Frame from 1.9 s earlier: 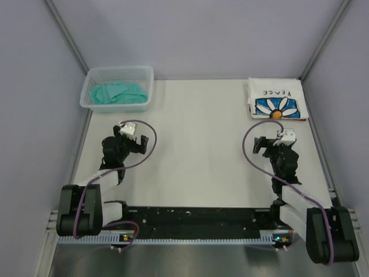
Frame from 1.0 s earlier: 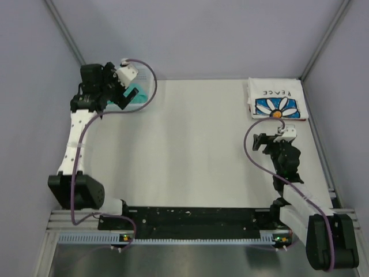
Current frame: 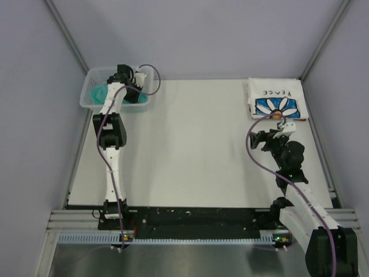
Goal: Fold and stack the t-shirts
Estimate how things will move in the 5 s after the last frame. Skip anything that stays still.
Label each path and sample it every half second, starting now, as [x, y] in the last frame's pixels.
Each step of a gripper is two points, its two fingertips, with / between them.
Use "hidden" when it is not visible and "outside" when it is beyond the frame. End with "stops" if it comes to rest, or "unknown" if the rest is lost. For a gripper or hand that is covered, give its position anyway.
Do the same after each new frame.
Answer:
teal t-shirt: [118, 93] [121, 74] [131, 65] [169, 115] [193, 152] [192, 150] [181, 150] [157, 164] [156, 164] [166, 157] [186, 141]
robot's left gripper: [135, 104]/[136, 104] [120, 71]/[120, 71] [115, 20]/[115, 20] [174, 80]/[174, 80] [166, 96]/[174, 102] [141, 97]/[156, 110] [132, 117]/[146, 130] [110, 109]/[126, 120] [132, 167]/[135, 185] [134, 182]/[135, 189] [145, 150]/[146, 152]
robot's right gripper: [250, 132]/[270, 129] [249, 130]/[269, 126] [244, 124]/[260, 116] [236, 129]/[248, 120] [201, 168]/[209, 153] [214, 190]/[218, 178] [195, 185]/[195, 184] [158, 183]/[159, 172] [196, 160]/[206, 149] [216, 142]/[216, 142] [248, 118]/[250, 117]

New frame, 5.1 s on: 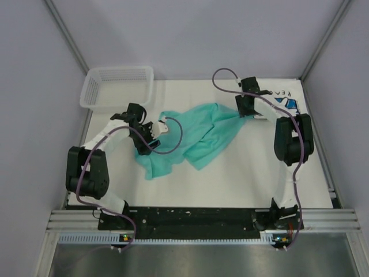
teal t-shirt: [191, 136] [193, 136] [193, 136] [187, 135] [181, 133] [178, 145] [189, 132] [192, 108] [201, 129] [191, 158] [190, 160]
robot's left gripper: [146, 142]/[150, 154] [144, 160]/[144, 176] [140, 158]/[141, 175] [143, 159]/[143, 162] [127, 131]/[127, 131] [106, 122]/[106, 122] [112, 96]/[112, 96] [104, 88]/[104, 88] [90, 99]/[90, 99] [129, 107]/[129, 107] [146, 122]/[147, 123]
robot's right gripper: [244, 116]/[254, 113] [193, 158]/[200, 148] [196, 169]/[200, 163] [212, 161]/[212, 160] [231, 141]/[231, 141] [271, 128]/[271, 127] [262, 73]/[262, 73] [285, 70]/[286, 70] [302, 91]/[303, 90] [255, 106]/[256, 105] [252, 122]/[252, 122]

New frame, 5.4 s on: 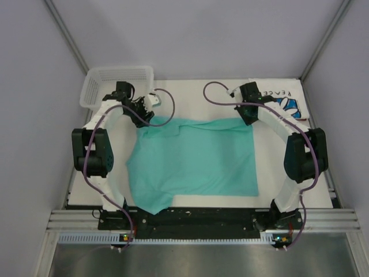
teal t-shirt: [190, 161] [190, 161] [190, 161] [190, 161] [188, 166] [189, 169] [189, 169] [189, 169] [190, 167] [191, 160] [192, 153]
robot's left gripper: [145, 117]/[149, 125] [146, 118]/[149, 127] [143, 129]/[151, 134] [152, 132]/[152, 132] [138, 138]/[138, 138] [139, 158]/[139, 158] [130, 163]/[134, 164] [139, 145]/[141, 146] [143, 149]/[145, 150] [141, 129]/[146, 134] [146, 177]/[146, 189]
robot's right gripper: [250, 122]/[250, 122] [248, 122]/[249, 122] [248, 122]/[248, 122] [248, 123]/[248, 123] [250, 141]/[250, 141] [250, 149]/[251, 149] [250, 160]/[254, 152] [246, 132]/[246, 132] [251, 137]/[251, 137] [245, 131]/[255, 128] [248, 179]/[251, 169]

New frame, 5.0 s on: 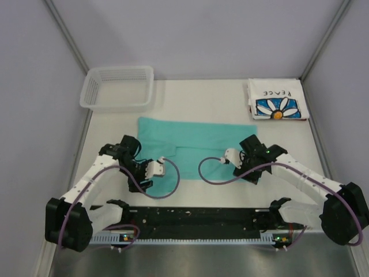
teal t-shirt: [192, 153] [192, 153] [193, 151] [194, 147] [195, 143] [195, 142] [195, 139] [198, 137] [199, 136] [200, 136] [204, 138]
robot's left gripper: [146, 179]/[145, 192] [149, 189]/[146, 202] [149, 190]/[149, 190] [148, 182]/[148, 182] [148, 146]/[148, 146] [150, 136]/[150, 136] [150, 133]/[150, 133] [142, 125]/[146, 128] [155, 129]/[158, 132] [150, 150]/[152, 152] [151, 140]/[153, 142]
robot's right gripper: [249, 180]/[252, 170] [247, 178]/[249, 170] [250, 180]/[252, 169] [251, 178]/[251, 178] [249, 159]/[249, 159] [249, 155]/[249, 155] [249, 148]/[251, 146] [252, 137]/[257, 134] [255, 124]/[257, 123] [251, 136]/[252, 136] [258, 151]/[259, 151]

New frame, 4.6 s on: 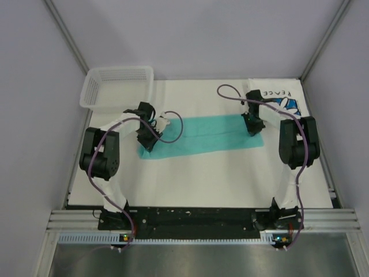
teal t-shirt: [200, 136] [206, 141] [204, 151] [196, 153] [190, 151] [189, 150] [189, 150] [189, 150] [191, 152] [191, 155] [193, 157]
robot's left gripper: [149, 149]/[151, 151] [153, 135]/[155, 137] [160, 116]/[163, 120] [167, 106]/[170, 112] [173, 95]/[178, 107] [171, 95]/[178, 108] [170, 178]/[167, 192] [174, 189]/[168, 206] [170, 201]/[170, 201] [174, 196]/[169, 206] [176, 200]/[170, 210]
robot's right gripper: [253, 136]/[253, 135] [257, 160]/[258, 160] [236, 185]/[237, 184] [199, 199]/[200, 199] [181, 187]/[184, 185] [208, 184]/[209, 177] [214, 196]/[212, 187] [214, 201]/[210, 193] [215, 199]/[215, 199] [210, 207]/[210, 207] [214, 209]/[214, 209]

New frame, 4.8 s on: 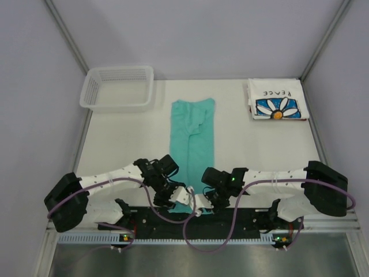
teal t-shirt: [192, 157] [194, 158] [194, 153] [193, 144] [194, 139] [194, 134] [195, 130] stops
robot's left gripper: [175, 199]/[169, 210] [174, 208]/[174, 208] [177, 192]/[177, 192] [175, 172]/[175, 172] [173, 153]/[173, 153] [174, 144]/[174, 144] [171, 125]/[173, 127] [177, 137]/[179, 141] [176, 134]/[178, 137] [176, 147]/[177, 155] [177, 159]/[178, 169]
robot's right gripper: [213, 209]/[213, 208] [218, 210]/[217, 210] [213, 200]/[213, 199] [204, 163]/[204, 162] [210, 147]/[211, 146] [213, 141]/[213, 141] [215, 131]/[219, 128] [208, 147]/[210, 139] [211, 167]/[210, 160] [212, 166]/[211, 162] [214, 165]/[213, 164]

